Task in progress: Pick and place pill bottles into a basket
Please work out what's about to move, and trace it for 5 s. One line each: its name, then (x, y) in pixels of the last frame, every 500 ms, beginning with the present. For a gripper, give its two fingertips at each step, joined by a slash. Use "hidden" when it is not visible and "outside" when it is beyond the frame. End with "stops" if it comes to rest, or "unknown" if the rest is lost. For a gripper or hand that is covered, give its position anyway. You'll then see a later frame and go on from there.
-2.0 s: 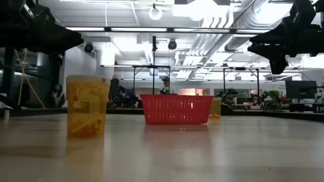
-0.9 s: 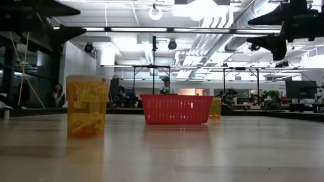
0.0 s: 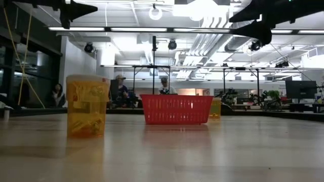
robot's left gripper: (100, 10)/outside (99, 12)/outside (99, 14)/outside stops
robot's right gripper: (227, 22)/(230, 32) (222, 31)/(228, 40) (218, 45)/(226, 55) (214, 46)/(223, 55) (207, 56)/(213, 59) (199, 67)/(206, 71) (193, 67)/(206, 71) (198, 82)/(212, 85) (199, 86)/(213, 89) (200, 91)/(216, 92) (199, 91)/(216, 94)

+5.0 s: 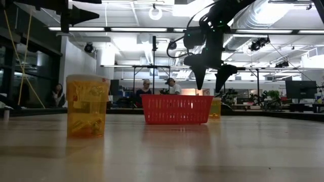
robot's right gripper: (199, 91)/(216, 94) (199, 91)/(216, 93) (198, 101)/(217, 102) (204, 103)/(221, 103) (203, 107)/(219, 107) (206, 108)/(221, 107) (205, 108)/(220, 108) (203, 108)/(217, 107) (205, 108)/(217, 108) (209, 111)/(219, 110) (210, 111)/(218, 111)

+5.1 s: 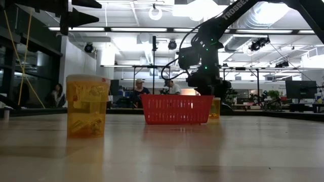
amber pill bottle with white cap: (214, 108) (214, 108) (214, 108) (216, 107) (216, 99) (202, 81) (187, 63) (179, 60) (178, 75) (175, 91) (170, 102)
robot's right gripper: (210, 111)/(218, 111) (211, 111)/(218, 111) (212, 111)/(218, 111) (215, 111)/(221, 110) (215, 102)/(222, 102) (193, 78)/(200, 81) (181, 63)/(190, 68) (171, 57)/(182, 64) (169, 69)/(180, 74) (164, 85)/(175, 89) (160, 97)/(171, 100)

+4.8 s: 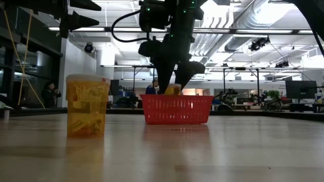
amber pill bottle with white cap: (172, 99) (169, 106) stops
robot's right gripper: (162, 95)/(175, 97) (159, 97)/(172, 100) (157, 94)/(170, 98) (141, 58)/(151, 64) (144, 55)/(148, 59) (150, 79)/(152, 81) (152, 91)/(153, 91) (152, 97)/(152, 95) (155, 106)/(154, 104) (156, 109)/(155, 107) (155, 109)/(155, 108)

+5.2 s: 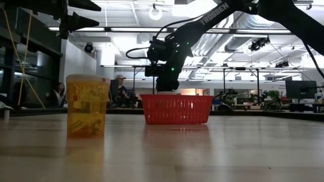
amber pill bottle with white cap: hidden hidden hidden hidden hidden hidden (152, 92) (152, 91) (152, 87) (152, 79) (152, 68)
robot's right gripper: (155, 109)/(155, 108) (155, 109)/(155, 108) (153, 107)/(153, 107) (153, 107)/(153, 107) (153, 107)/(154, 107) (150, 97)/(152, 98) (147, 90)/(149, 93) (147, 90)/(149, 93) (145, 81)/(147, 85) (148, 80)/(149, 84) (149, 66)/(150, 71)

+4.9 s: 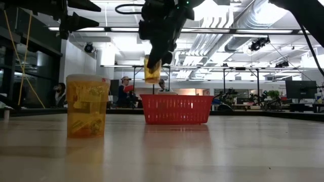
amber pill bottle with white cap: (167, 107) (167, 107) (167, 107) (167, 107) (167, 107) (167, 107) (167, 107) (167, 107) (171, 107) (180, 107) (183, 108)
amber pill bottle with white cap: (152, 69) (152, 64) (152, 64) (151, 65) (150, 70) (151, 72) (150, 73) (151, 79) (152, 90) (153, 100) (155, 105)
robot's left gripper: (100, 24)/(102, 9) (100, 25)/(101, 9) (100, 24)/(101, 8) (100, 24)/(101, 8) (100, 24)/(101, 8) (100, 24)/(101, 7) (99, 22)/(100, 5) (98, 20)/(98, 3) stops
robot's right gripper: (149, 67)/(150, 72) (148, 61)/(149, 68) (149, 63)/(150, 68) (147, 63)/(149, 68) (147, 71)/(149, 76) (147, 72)/(149, 76) (145, 74)/(147, 77) (147, 77)/(149, 80) (147, 93)/(149, 96) (149, 105)/(152, 107) (151, 106)/(155, 109)

